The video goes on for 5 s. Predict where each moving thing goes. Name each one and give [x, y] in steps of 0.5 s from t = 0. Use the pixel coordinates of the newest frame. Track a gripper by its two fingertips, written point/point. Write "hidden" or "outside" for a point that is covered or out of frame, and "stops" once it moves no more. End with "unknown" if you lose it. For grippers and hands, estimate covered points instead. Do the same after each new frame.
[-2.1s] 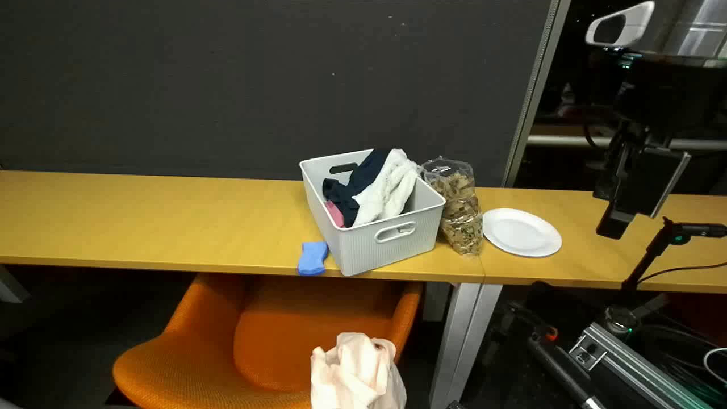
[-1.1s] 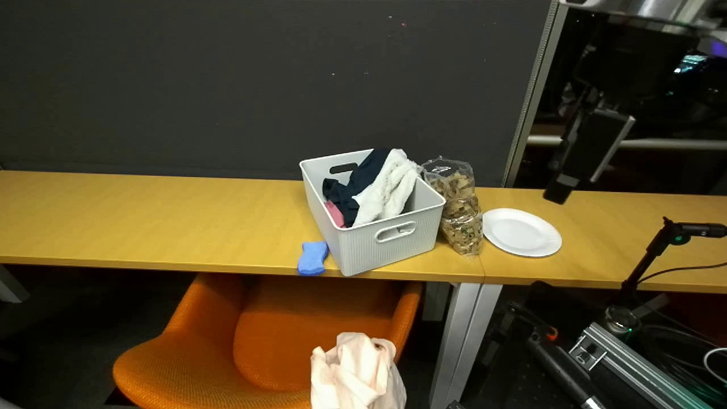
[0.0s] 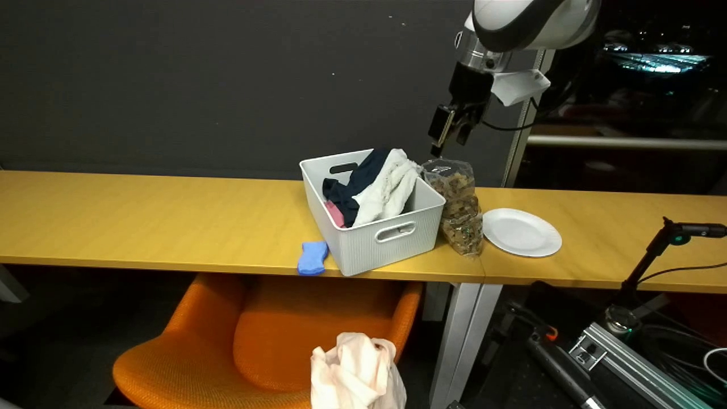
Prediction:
gripper: [461, 143]/[437, 155] [472, 144]/[451, 153] [474, 158]/[466, 162] [463, 167]/[463, 167] [453, 171]/[452, 171] [458, 173]/[457, 173] [477, 182]/[463, 187] [482, 190]/[468, 196] [480, 182]/[464, 187] [474, 184]/[456, 190] [473, 193]/[457, 198]

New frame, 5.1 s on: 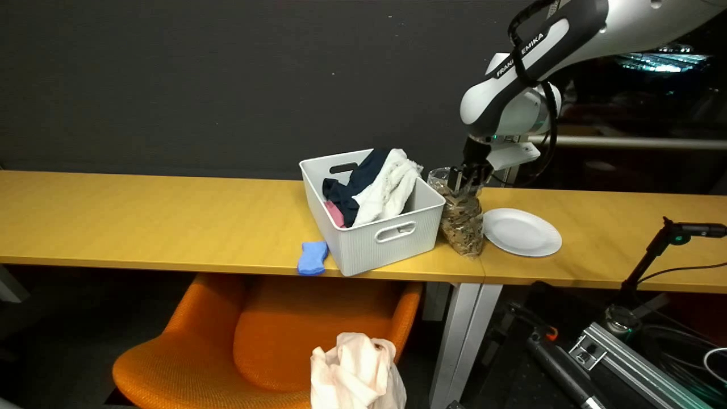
small clump of tan rubber bands: [461, 197] [461, 196] [463, 181] [467, 160] [486, 146] [525, 172] [547, 201] [540, 208] [526, 229] [522, 232] [519, 233]
gripper: [472, 194]/[456, 200] [464, 196]/[459, 198] [467, 183]/[466, 184] [469, 163]/[468, 164] [490, 147]/[489, 147] [529, 176]/[528, 177] [554, 205]/[553, 206] [544, 209]/[543, 210] [547, 206]/[532, 213] [554, 193]/[527, 205] [541, 154]/[513, 165]

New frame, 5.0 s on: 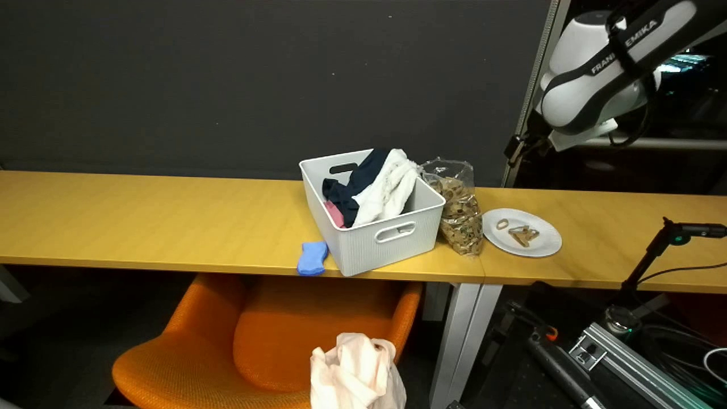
gripper: [541, 154]/[513, 165] [487, 119]/[466, 125] [452, 137]/[448, 139] [451, 154]/[451, 154] [469, 162]/[469, 162] [466, 164]/[466, 164] [451, 162]/[450, 162] [453, 172]/[452, 172] [462, 184]/[461, 184] [471, 190]/[468, 191] [465, 199]/[456, 203]

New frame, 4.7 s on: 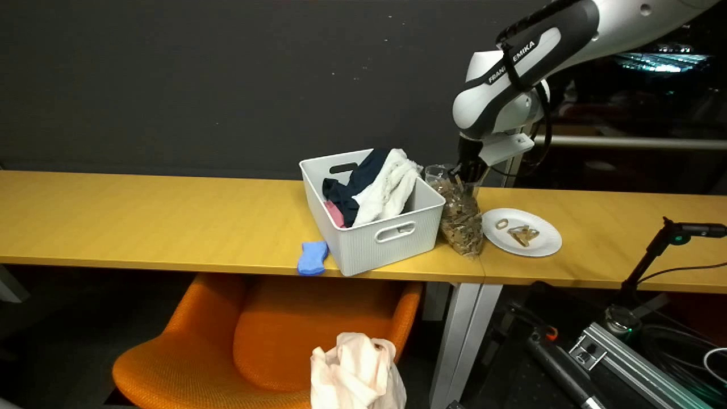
gripper: [469, 195]/[463, 198] [464, 200]/[454, 205] [462, 197]/[451, 203] [456, 192]/[444, 198] [457, 192]/[443, 200] [453, 199]/[450, 200] [454, 194]/[453, 194] [459, 173]/[459, 173] [461, 177]/[460, 178] [463, 179]/[456, 182] [462, 171]/[447, 177]

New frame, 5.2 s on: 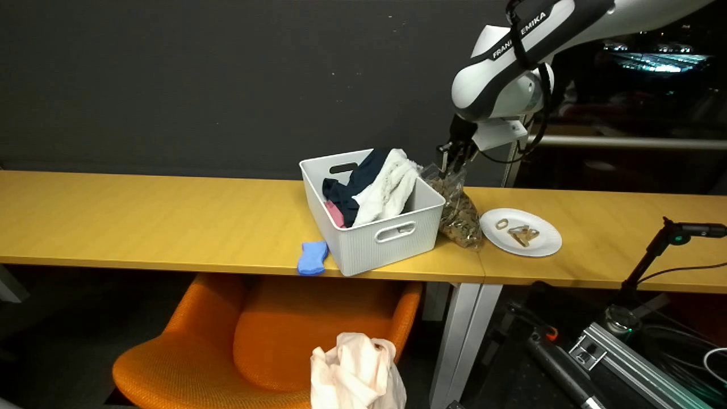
large clump of tan rubber bands: hidden hidden hidden hidden hidden hidden hidden hidden [446, 205] [447, 198] [454, 182]
gripper: [457, 172]/[443, 177] [451, 174]/[440, 178] [443, 183]/[443, 183] [445, 190]/[444, 190] [450, 190]/[447, 191] [452, 195]/[447, 197] [455, 199]/[444, 204] [462, 196]/[441, 206] [457, 203]/[444, 209] [451, 202]/[450, 202] [457, 181]/[456, 182]

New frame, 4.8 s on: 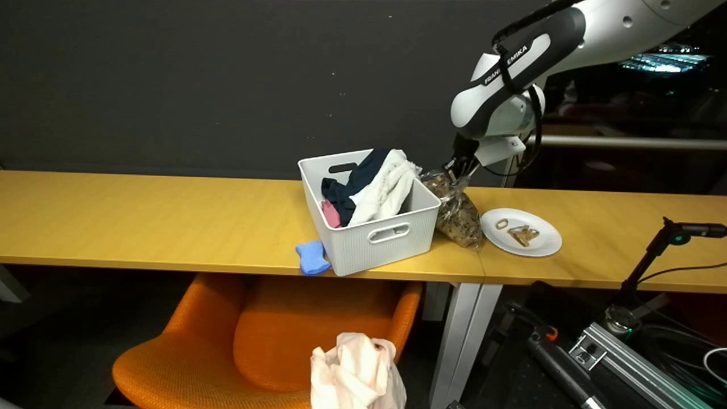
large clump of tan rubber bands: [450, 190] [459, 171] [469, 152] [483, 139] [519, 163] [538, 194] [533, 210] [522, 232] stops
gripper: [455, 189]/[453, 190] [459, 168]/[457, 168] [463, 142]/[462, 143] [486, 134]/[485, 134] [528, 162]/[526, 163] [542, 194]/[540, 194] [540, 202]/[537, 203] [547, 199]/[529, 206] [540, 169]/[512, 177] [507, 144]/[478, 148] [504, 139]/[475, 143]

